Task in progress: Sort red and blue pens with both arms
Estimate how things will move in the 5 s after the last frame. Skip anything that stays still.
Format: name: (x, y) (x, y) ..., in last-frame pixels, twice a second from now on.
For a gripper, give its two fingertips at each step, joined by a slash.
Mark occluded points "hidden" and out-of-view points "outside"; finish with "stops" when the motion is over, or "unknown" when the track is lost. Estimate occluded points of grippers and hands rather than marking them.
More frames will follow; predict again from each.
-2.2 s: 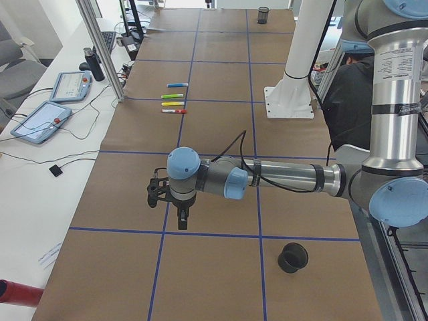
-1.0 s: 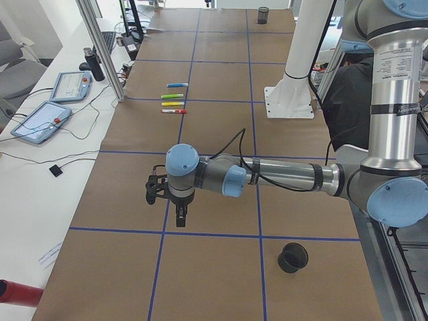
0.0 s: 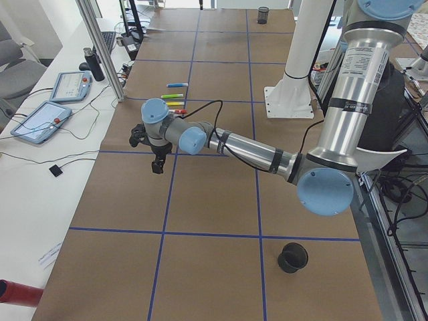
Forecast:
red and white pen: (174, 111) (174, 111) (174, 111) (174, 111) (174, 111) (174, 111) (174, 111) (172, 110) (170, 109) (167, 108) (156, 123)
robot's left gripper: (161, 172)/(169, 154) (155, 138)/(163, 123) (162, 118)/(168, 105) (168, 114)/(172, 104) (174, 113)/(177, 104) (178, 115)/(180, 106) (179, 115)/(181, 109) (180, 114)/(181, 110) (180, 112)/(180, 110) (175, 110)/(175, 108) (164, 119)/(164, 118)
robot's right gripper: (202, 12)/(202, 8) (203, 17)/(202, 12) (202, 19)/(201, 15) (201, 21)/(200, 17) (201, 22)/(199, 18) (200, 22)/(199, 18) (200, 23)/(199, 18) (200, 23)/(199, 18) (200, 23)/(199, 18) (195, 24)/(194, 20) (185, 37)/(185, 31)

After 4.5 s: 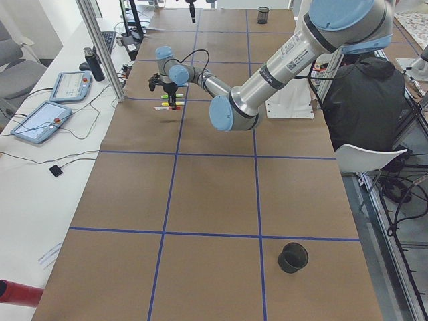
red and white pen: (167, 108) (155, 123) (145, 136) (139, 143) (137, 145) (137, 145) (139, 146) (139, 146) (139, 146) (139, 148) (140, 157)
blue pen: (177, 85) hidden hidden (177, 85) (177, 85) (177, 85) (177, 85) (177, 85) (177, 85) (175, 81) (172, 72)
robot's left gripper: (174, 110)/(175, 108) (163, 120)/(163, 118) (152, 140)/(152, 137) (147, 146)/(147, 144) (146, 146)/(146, 144) (146, 147)/(147, 144) (148, 147)/(149, 145) (148, 147)/(148, 145) (148, 147)/(148, 145) (148, 148)/(149, 145) (149, 157)/(150, 154)
robot's right gripper: (194, 25)/(194, 21) (184, 38)/(184, 32) (173, 58)/(173, 51) (174, 74)/(175, 66) (180, 85)/(182, 77) (183, 89)/(184, 81) (184, 88)/(185, 84) (184, 88)/(185, 84) (185, 88)/(186, 85) (185, 87)/(185, 85) (180, 75)/(180, 73)

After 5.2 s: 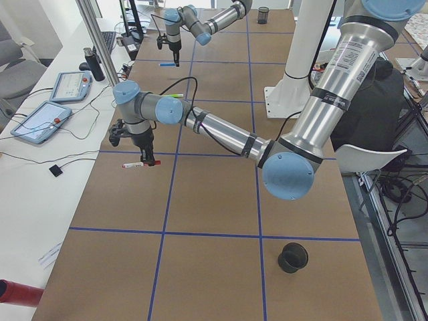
red and white pen: (142, 164) (174, 199) (207, 233) hidden hidden hidden hidden hidden hidden hidden hidden
blue pen: (169, 65) (169, 45) (169, 25) (179, 16) (191, 9) (200, 4) (204, 4) (208, 4) (211, 4) (214, 4) hidden
robot's left gripper: (152, 166)/(152, 163) (174, 200)/(174, 197) (216, 233)/(215, 229) (262, 249)/(259, 245) (291, 238)/(287, 234) (300, 227)/(295, 225) (302, 227)/(297, 226) (302, 231)/(298, 229) (308, 234)/(297, 231) (305, 234)/(280, 225) (257, 228)/(237, 210)
robot's right gripper: (178, 67)/(178, 66) (176, 45)/(175, 44) (177, 27)/(176, 25) (183, 13)/(182, 12) (199, 6)/(198, 5) (209, 5)/(208, 3) (214, 6)/(213, 4) (215, 5)/(215, 4) (217, 6)/(216, 4) (220, 6)/(220, 4) (232, 4)/(232, 3)

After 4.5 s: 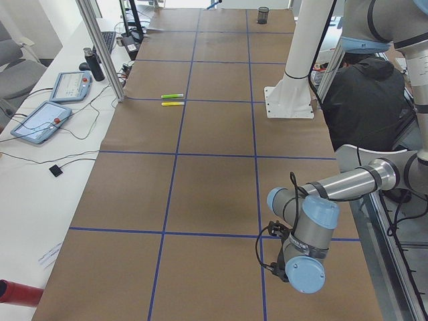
blue pen: (214, 4) hidden hidden hidden (263, 2) (263, 7) (263, 13) stops
robot's left gripper: (303, 233)/(279, 224) (255, 228)/(235, 209) (217, 221)/(206, 195) (202, 209)/(197, 184) (199, 206)/(195, 181) (199, 205)/(195, 180) (199, 204)/(195, 179) (197, 203)/(194, 178) (194, 209)/(192, 184) (188, 222)/(186, 198) (181, 212)/(179, 190)
robot's right gripper: (221, 5)/(220, 4) (233, 4)/(233, 3) outside outside outside outside (272, 0)/outside (268, 0)/outside (252, 2)/outside (232, 4)/outside (214, 1)/outside

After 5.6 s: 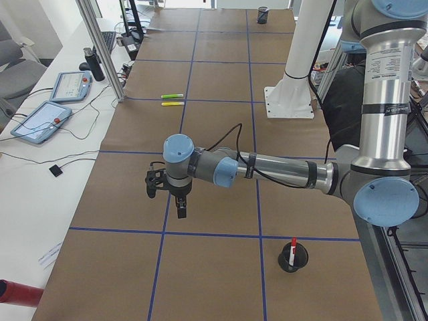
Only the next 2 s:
robot's left gripper: (181, 216)/(180, 194) (181, 215)/(180, 193) (183, 207)/(183, 185) (183, 215)/(184, 192) (184, 222)/(186, 199)

